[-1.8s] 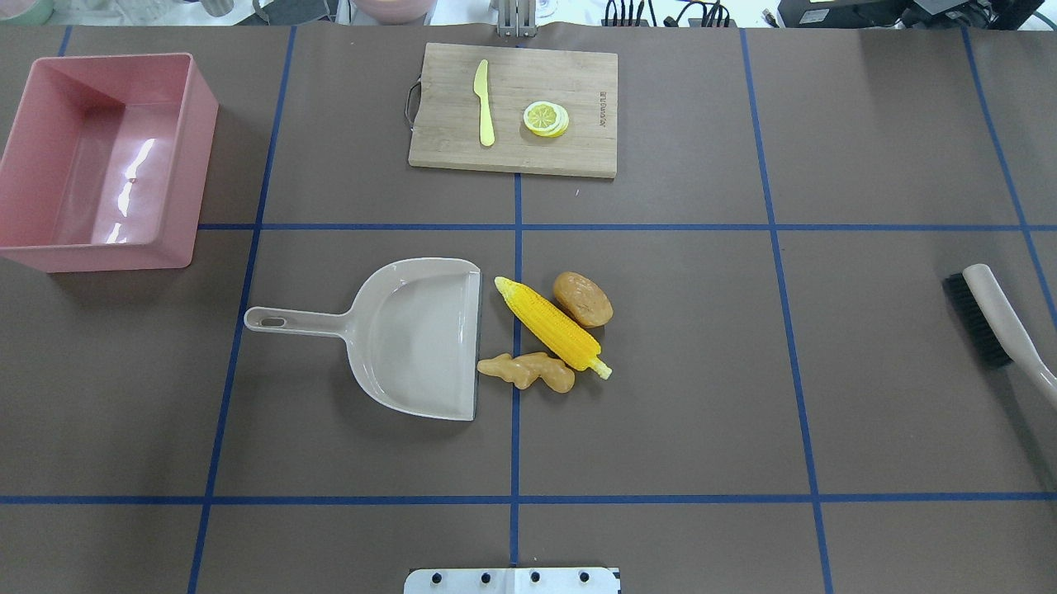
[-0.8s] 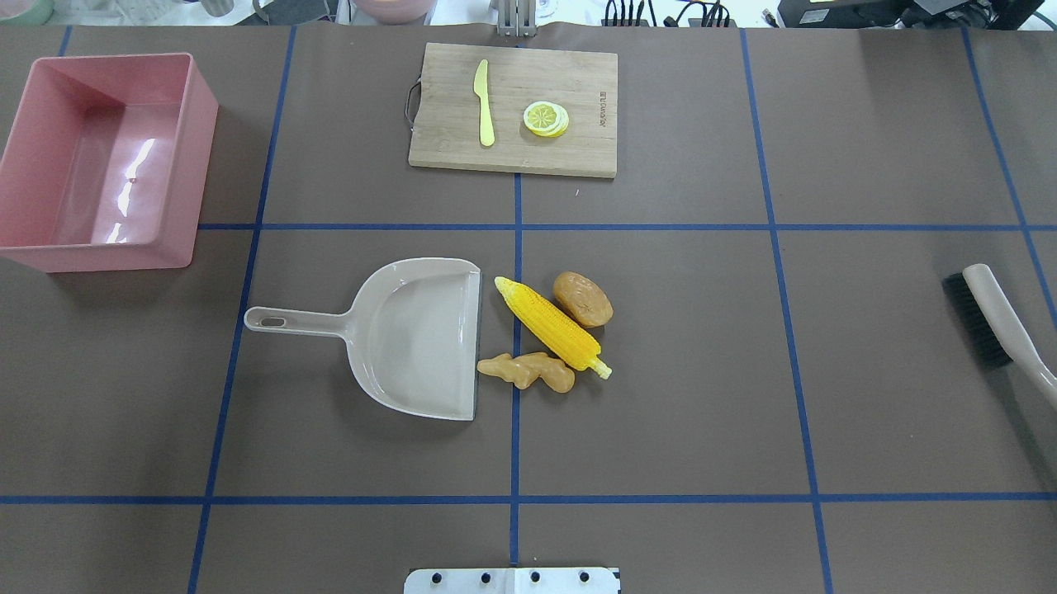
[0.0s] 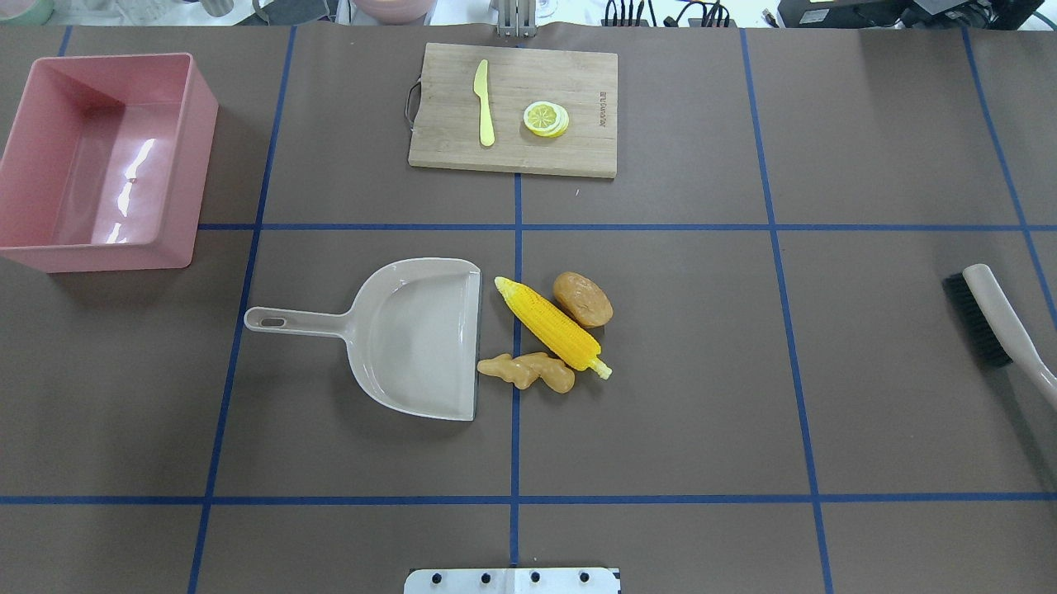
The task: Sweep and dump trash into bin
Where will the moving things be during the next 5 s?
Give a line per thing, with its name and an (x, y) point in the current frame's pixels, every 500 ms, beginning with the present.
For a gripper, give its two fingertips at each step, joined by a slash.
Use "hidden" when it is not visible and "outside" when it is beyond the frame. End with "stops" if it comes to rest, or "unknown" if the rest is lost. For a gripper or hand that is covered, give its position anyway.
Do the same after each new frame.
white brush with black bristles: (1007, 335) (1007, 335) (1007, 335) (1007, 335) (1007, 335) (1007, 335) (1007, 335) (1007, 335) (1008, 334) (989, 319) (896, 319)
robot's left gripper: outside outside/(24, 232) (154, 187)/(182, 231) (220, 179)/(241, 230) (299, 206)/(310, 262) (323, 212)/(321, 275) (329, 215)/(322, 282) (326, 231)/(319, 296) (332, 258)/(329, 320) (335, 284)/(332, 344) (340, 299)/(337, 358)
robot's right gripper: outside outside outside outside outside outside (1051, 421)/outside (1047, 427)/outside (1052, 425)/outside (1035, 413)/(1050, 408) (932, 398)/(949, 395)

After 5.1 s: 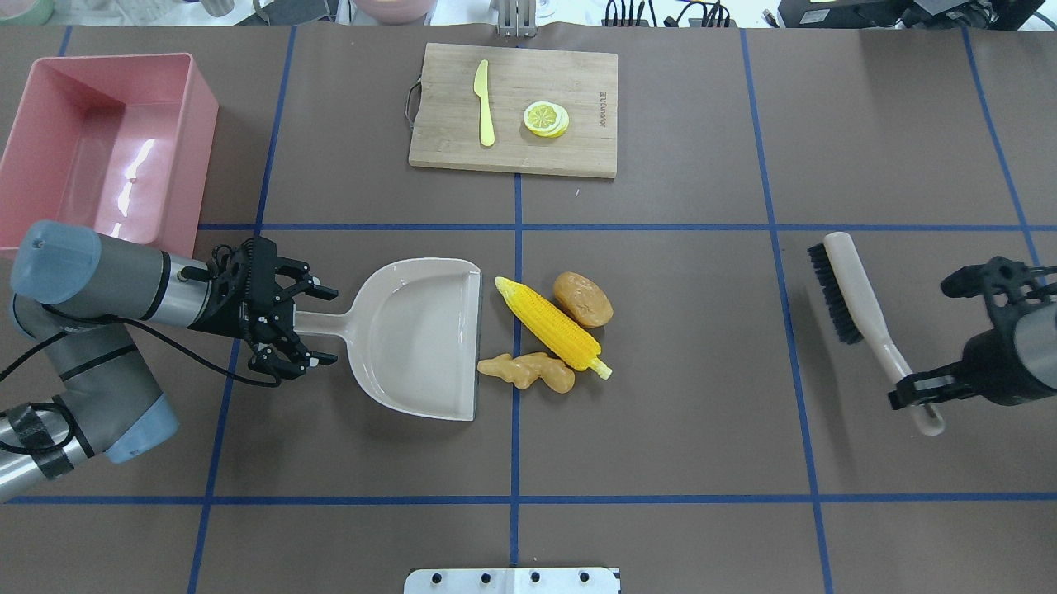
white brush with black bristles: (867, 320) (732, 325) (668, 350) (636, 389) (597, 391) (557, 386) (565, 353) (602, 321) (637, 292) (646, 276) (629, 274)
yellow corn cob: (552, 327) (552, 327) (551, 327) (549, 328) (529, 326) (502, 318) stops
brown potato: (583, 299) (583, 299) (581, 298) (577, 297) (557, 283) (547, 280) (564, 258) (575, 243) stops
tan ginger root: (527, 371) (527, 371) (527, 372) (527, 373) (521, 379) (512, 386) (501, 390) stops
robot's right gripper: (892, 403)/(909, 400) (728, 402)/(747, 400) (675, 435)/(694, 433) (640, 468)/(660, 465) (599, 465)/(619, 462) (557, 461)/(578, 459) (549, 440)/(570, 438) (615, 388)/(636, 385) (651, 373)/(672, 369) (673, 343)/(691, 336) (648, 339)/(664, 332)

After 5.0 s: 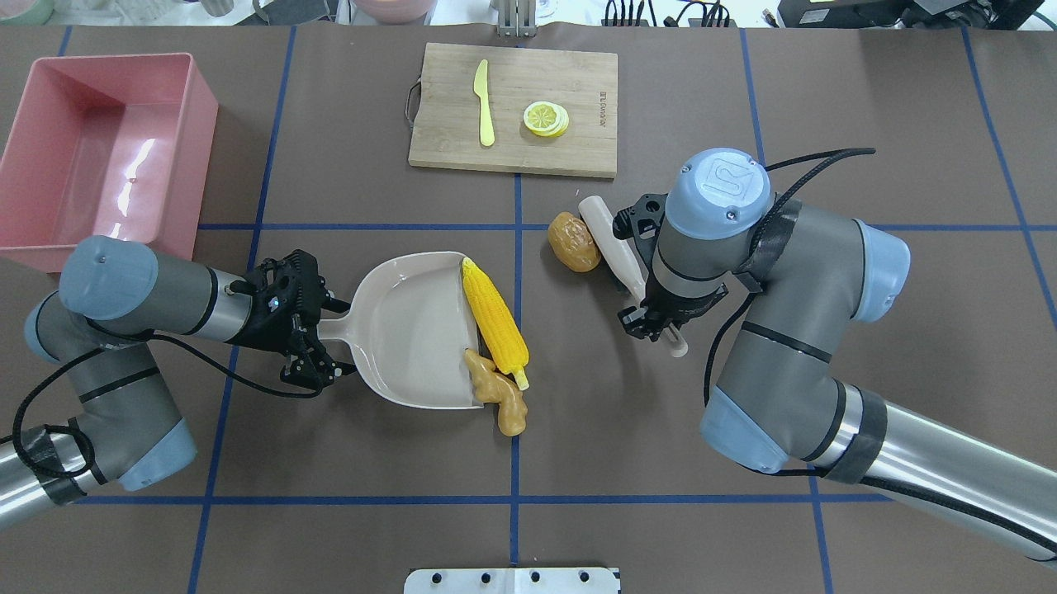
white brush with black bristles: (629, 274) (576, 295) (538, 318) (506, 326) (512, 297) (568, 306) (598, 373) (578, 441) (563, 464) (541, 448) (517, 411)
yellow corn cob: (494, 320) (494, 320) (478, 332) (462, 338) (469, 345) (471, 346) (471, 346) (471, 346) (468, 345) (456, 336) (443, 329)
brown potato: (573, 243) (520, 263) (481, 281) (443, 289) (441, 289) stops
robot's right gripper: (648, 339)/(664, 332) (596, 360)/(613, 352) (561, 385)/(578, 378) (526, 393)/(544, 385) (531, 365)/(549, 357) (587, 364)/(606, 357) (603, 446)/(624, 444) (573, 522)/(596, 521) (560, 546)/(582, 545) (535, 526)/(558, 525) (512, 491)/(535, 490)

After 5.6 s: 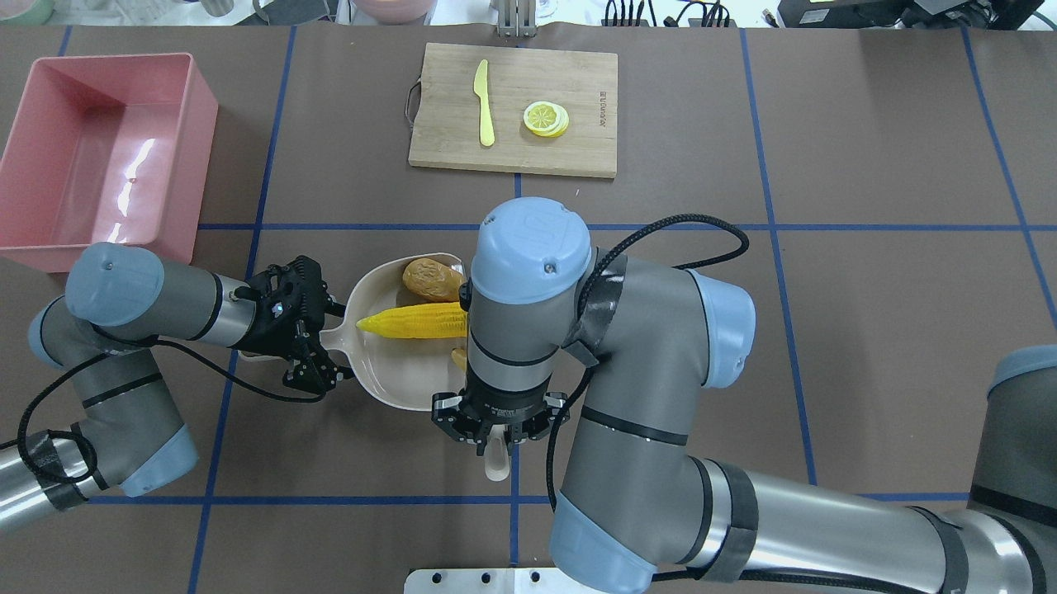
white brush with black bristles: (491, 370) (540, 355) (600, 417) (589, 477) (551, 473) (510, 455) (470, 413) (457, 379) (505, 422) (529, 486) (481, 470)
tan ginger root: (491, 384) (491, 384) (491, 384) (491, 384) (486, 382) (477, 381) (466, 384) (466, 384) hidden (471, 388) hidden
robot's left gripper: (353, 318)/(357, 375) (353, 318)/(357, 375) (354, 319)/(357, 376) (355, 320)/(358, 377) (355, 320)/(358, 377) (355, 320)/(358, 377) (355, 320)/(358, 377) (355, 320)/(358, 377) (356, 319)/(359, 376) (359, 323)/(362, 372) (365, 338)/(366, 358)
robot's right gripper: (481, 451)/(503, 451) (527, 436)/(550, 436) (595, 495)/(619, 495) (583, 552)/(608, 553) (546, 555)/(571, 555) (498, 536)/(521, 536) (449, 491)/(472, 493) (421, 456)/(444, 459) (504, 491)/(529, 495) (526, 584)/(551, 586) (453, 553)/(478, 555)

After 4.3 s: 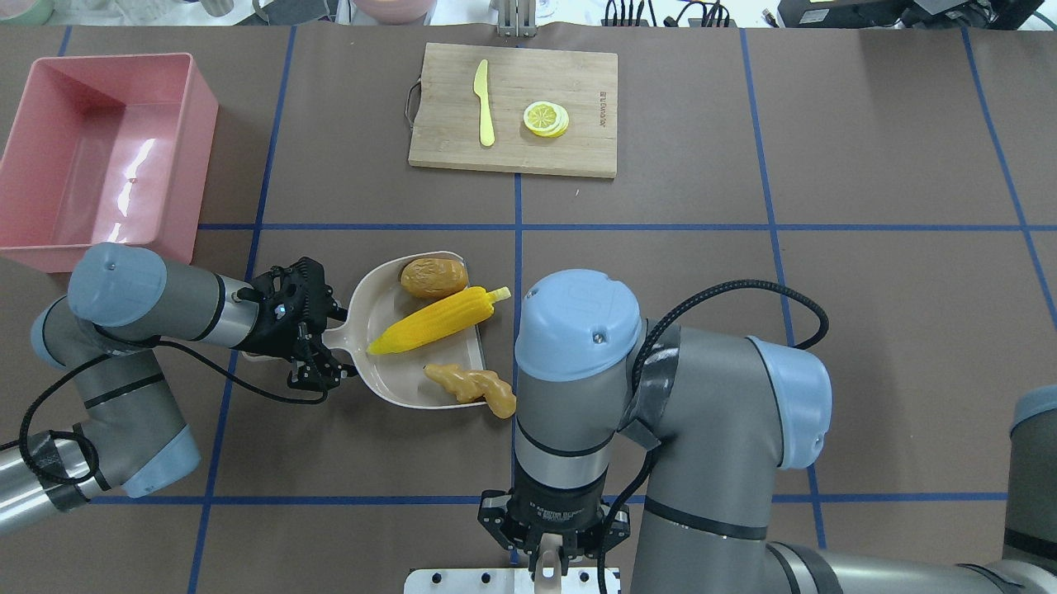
white brush with black bristles: (548, 487) (499, 484) (458, 442) (530, 445) (544, 445) (539, 438) (491, 404) (474, 359) (516, 348) (522, 352) (474, 346)
tan ginger root: (471, 388) hidden hidden (499, 348) (495, 352) (488, 351) (476, 342) hidden (474, 333) (473, 332) hidden
robot's left gripper: (357, 321)/(360, 375) (364, 333)/(365, 363) (365, 338)/(366, 358) (364, 338)/(365, 358) (358, 331)/(358, 358) (356, 331)/(356, 358) (353, 328)/(354, 350) stops
robot's right gripper: (532, 562)/(557, 564) (484, 572)/(509, 574) (424, 524)/(448, 527) (500, 527)/(526, 532) (556, 535)/(581, 538) (522, 526)/(547, 529) (470, 490)/(494, 493) (422, 439)/(446, 443) (511, 440)/(535, 445) (504, 437)/(526, 441) (449, 433)/(471, 438)

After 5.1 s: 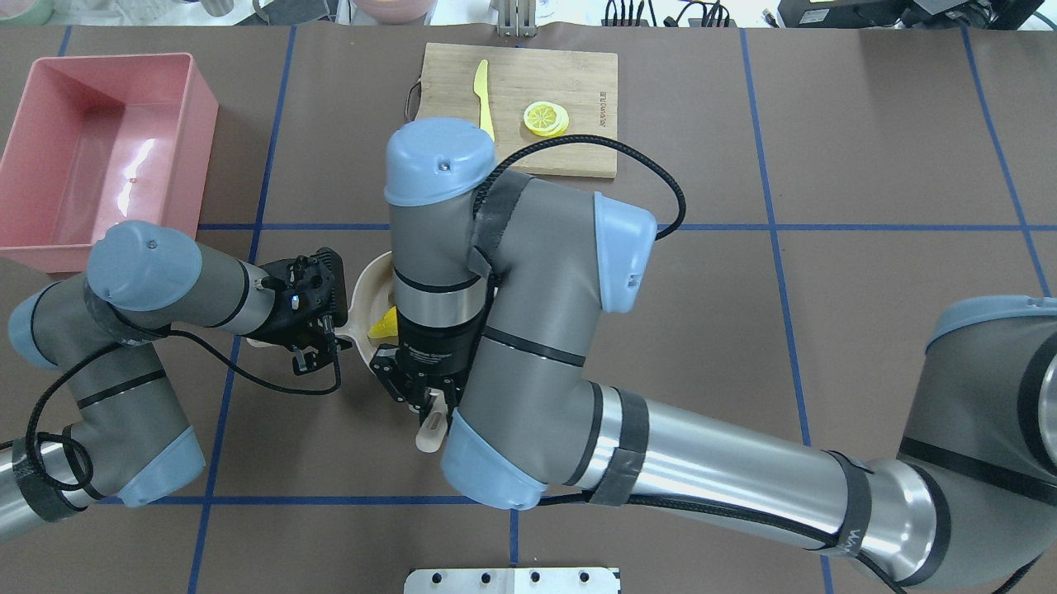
beige dustpan: (400, 320) (401, 320) (404, 320) (407, 315) (385, 268) (351, 200) (318, 135) (292, 87) (246, 61) (196, 77) (145, 99)
white brush with black bristles: (457, 343) (441, 251) (565, 230) (693, 242) (809, 255) (921, 266) (1018, 277) (1042, 284) (1032, 285) (1007, 311) (1007, 322)
yellow corn cob: (434, 300) (436, 300) (440, 299) (446, 294) (430, 256) (404, 202) (375, 145) (339, 74) (286, 35) (222, 34) (97, 78)
brown potato: hidden hidden (433, 262) (436, 257) (410, 221) (368, 171) (326, 121) (278, 72) (221, 66) (175, 83) (86, 119)
tan ginger root: hidden hidden (464, 337) (469, 332) (456, 292) (434, 235) (412, 174) (384, 91) (338, 36) (269, 23) (132, 38)
robot's left gripper: (348, 325)/(350, 347) (350, 325)/(351, 347) (352, 325)/(353, 346) (355, 322)/(356, 344) (338, 292)/(341, 315) (286, 202)/(294, 225) (265, 175)/(276, 198) (243, 143)/(261, 160) (209, 128)/(231, 139) (184, 151)/(206, 151) (138, 169)/(157, 159)
robot's right gripper: (427, 429)/(450, 434) (403, 365)/(426, 372) (536, 330)/(559, 337) (694, 323)/(717, 324) (841, 319)/(863, 315) (978, 321)/(999, 317) outside outside outside (1044, 402)/outside (1043, 409)/outside

